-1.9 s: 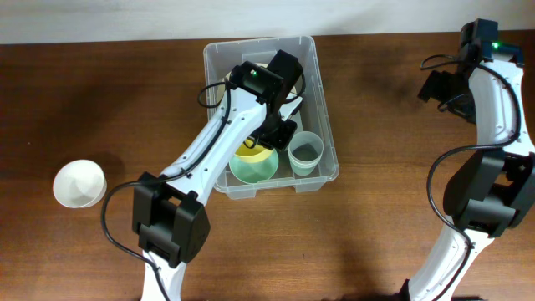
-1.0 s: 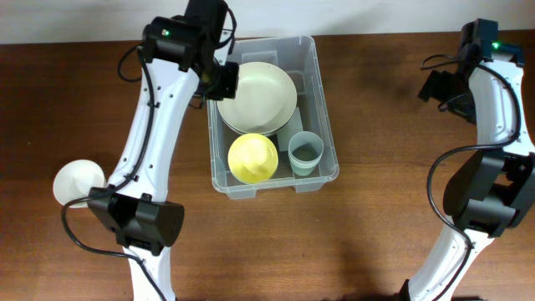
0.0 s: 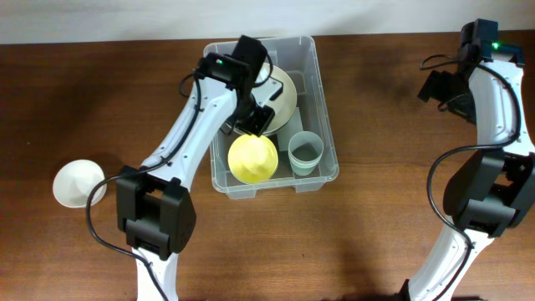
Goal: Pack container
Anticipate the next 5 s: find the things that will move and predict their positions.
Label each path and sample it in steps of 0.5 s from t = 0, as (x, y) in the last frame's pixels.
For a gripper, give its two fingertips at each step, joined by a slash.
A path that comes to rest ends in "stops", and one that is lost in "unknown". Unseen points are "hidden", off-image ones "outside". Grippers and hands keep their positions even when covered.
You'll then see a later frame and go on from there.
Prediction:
small white bowl: (79, 183) (79, 183) (79, 183) (79, 183) (79, 183) (79, 183) (79, 183) (79, 183) (81, 183) (90, 165) (128, 98)
robot's left gripper: (258, 130)/(258, 130) (259, 136)/(259, 136) (262, 131)/(262, 131) (265, 140)/(265, 140) (241, 78)/(243, 79) (68, 83)/(107, 66) (51, 151)/(87, 125) (88, 173)/(117, 150) (106, 177)/(117, 168) (105, 162)/(105, 162) (157, 79)/(157, 79)

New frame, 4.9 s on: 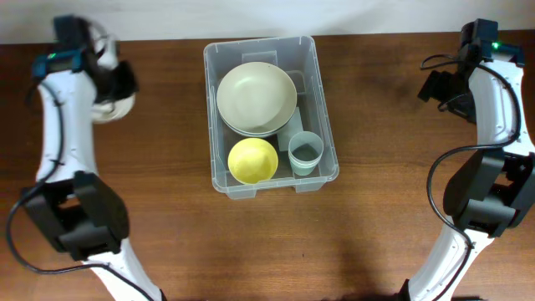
small white bowl: (107, 99) (211, 94) (226, 111) (240, 128) (251, 137) (252, 154) (252, 160) stops
robot's left gripper: (134, 89)/(134, 89) (236, 99)/(236, 99) (264, 124)/(264, 124) (266, 140)/(266, 140) (271, 147)/(271, 147) (261, 146)/(281, 156) (217, 87)/(242, 92) (76, 53)/(114, 39) (68, 57)/(115, 37) stops

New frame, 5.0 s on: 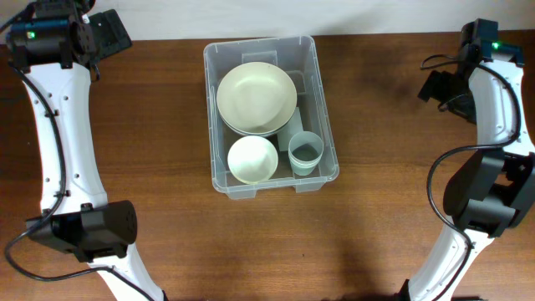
robot's right gripper: (428, 101)/(466, 118) (446, 93)/(488, 110) outside outside (463, 155)/(514, 177) (428, 167)/(475, 179) (410, 169)/(454, 177) (392, 174)/(438, 175) (384, 182)/(428, 183) stops

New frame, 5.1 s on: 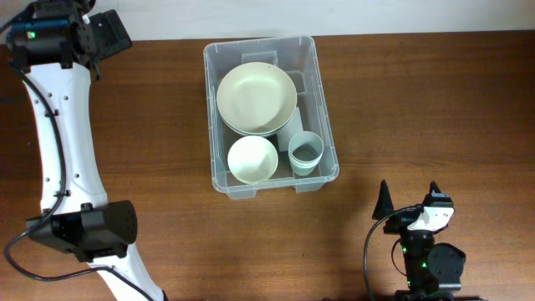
robot's left gripper: (69, 57)/(116, 38) (69, 57)/(116, 38) (69, 57)/(116, 38) (70, 59)/(118, 40) outside/(61, 78) (10, 215)/(74, 180) (69, 185)/(116, 161) (91, 193)/(136, 176) (103, 189)/(146, 176) (111, 189)/(153, 177) (121, 190)/(163, 180)

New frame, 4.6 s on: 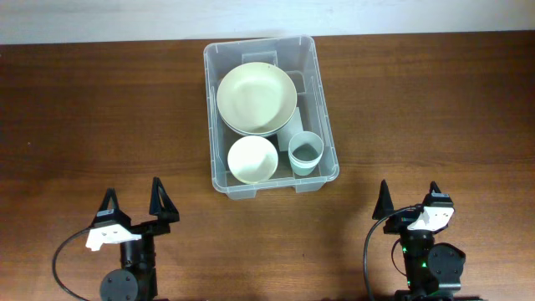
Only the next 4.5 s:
robot's left gripper: (113, 188)/(155, 177) (122, 191)/(164, 181) (125, 195)/(170, 188) stops

